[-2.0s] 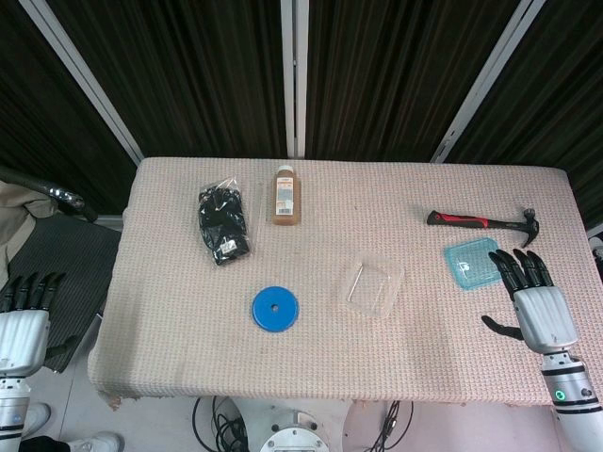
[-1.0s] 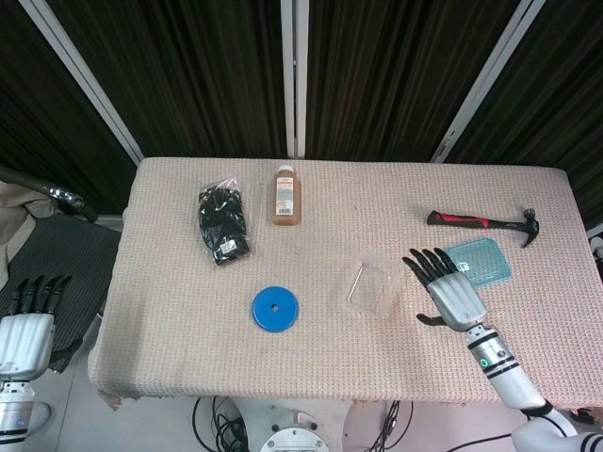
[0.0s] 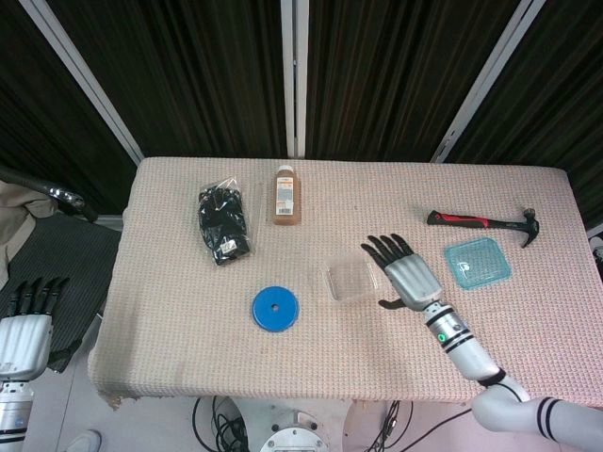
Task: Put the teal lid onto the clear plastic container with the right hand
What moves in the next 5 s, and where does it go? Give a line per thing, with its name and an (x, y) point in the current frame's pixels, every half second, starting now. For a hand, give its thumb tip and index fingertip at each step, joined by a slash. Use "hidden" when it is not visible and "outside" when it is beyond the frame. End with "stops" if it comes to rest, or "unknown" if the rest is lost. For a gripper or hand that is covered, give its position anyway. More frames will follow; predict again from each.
teal plastic lid: (478, 263) (478, 263) (478, 262) (476, 263) (465, 266) (417, 282) (417, 289) (414, 290) stops
left robot hand: (81, 340)/(69, 278) (86, 343)/(75, 280) (90, 347)/(80, 284) (92, 349)/(82, 285) (94, 348)/(84, 284) stops
right robot hand: (379, 302)/(361, 245) (449, 296)/(437, 239) (475, 290)/(464, 235) (468, 289)/(458, 236) (457, 291)/(446, 239) (411, 310)/(396, 258) (405, 315)/(398, 259) (414, 315)/(405, 258) (418, 318)/(399, 262) (415, 318)/(391, 264) (411, 315)/(391, 264)

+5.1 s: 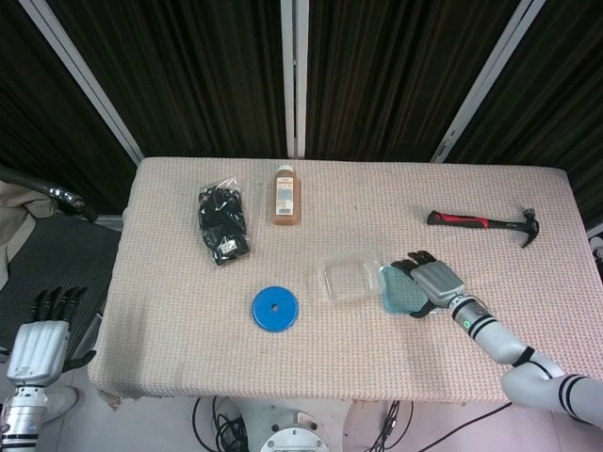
teal plastic lid: (411, 289) (396, 282) (369, 278) (354, 275) (349, 275) (351, 275) stops
right robot hand: (410, 315)/(391, 264) (399, 308)/(383, 267) (373, 305)/(357, 263) (359, 300)/(340, 260) (352, 299)/(334, 260) (354, 299)/(335, 260) (358, 299)/(337, 254) (360, 299)/(334, 246) (373, 301)/(348, 247) (381, 302)/(357, 248) (380, 304)/(357, 250)

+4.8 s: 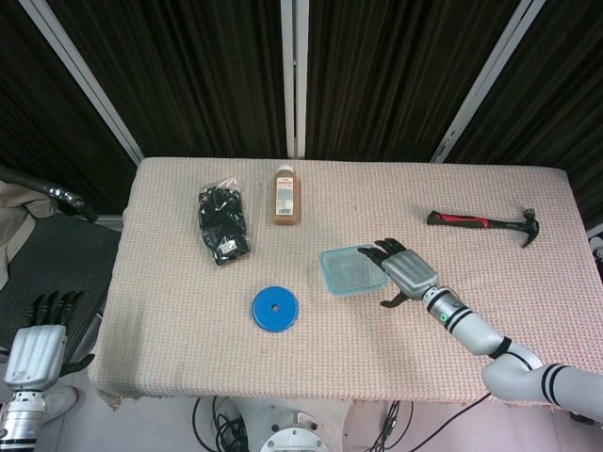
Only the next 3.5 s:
right robot hand: (381, 303)/(357, 249) (380, 305)/(356, 251) (361, 309)/(331, 255) (351, 313)/(319, 262) (356, 317)/(323, 266) (365, 338)/(331, 288) (362, 337)/(327, 288) (388, 317)/(366, 259)

